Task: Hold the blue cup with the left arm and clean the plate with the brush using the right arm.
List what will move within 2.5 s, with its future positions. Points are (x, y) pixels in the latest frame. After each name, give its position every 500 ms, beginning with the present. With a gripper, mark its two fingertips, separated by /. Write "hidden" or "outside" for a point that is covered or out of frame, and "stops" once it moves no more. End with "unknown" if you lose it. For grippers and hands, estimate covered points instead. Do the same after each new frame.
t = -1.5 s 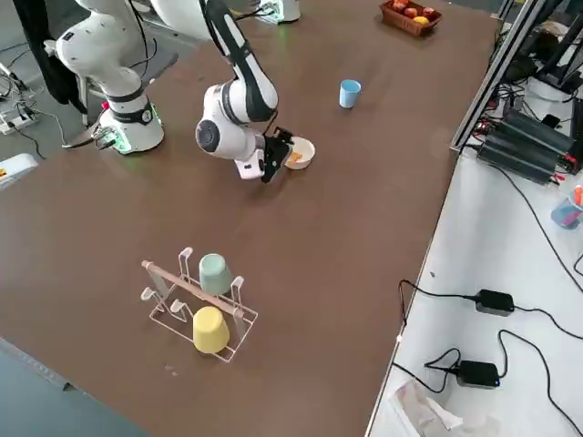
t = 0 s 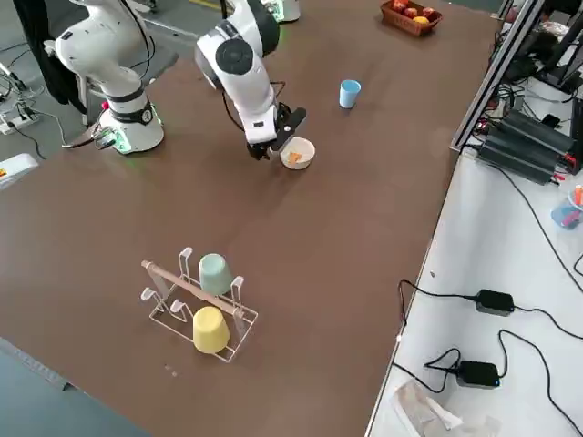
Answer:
black two-finger gripper: (267, 159)/(285, 139) (270, 142)/(291, 119) (270, 121)/(295, 97) (267, 101)/(294, 78) (266, 91)/(293, 70) (264, 81)/(291, 61)

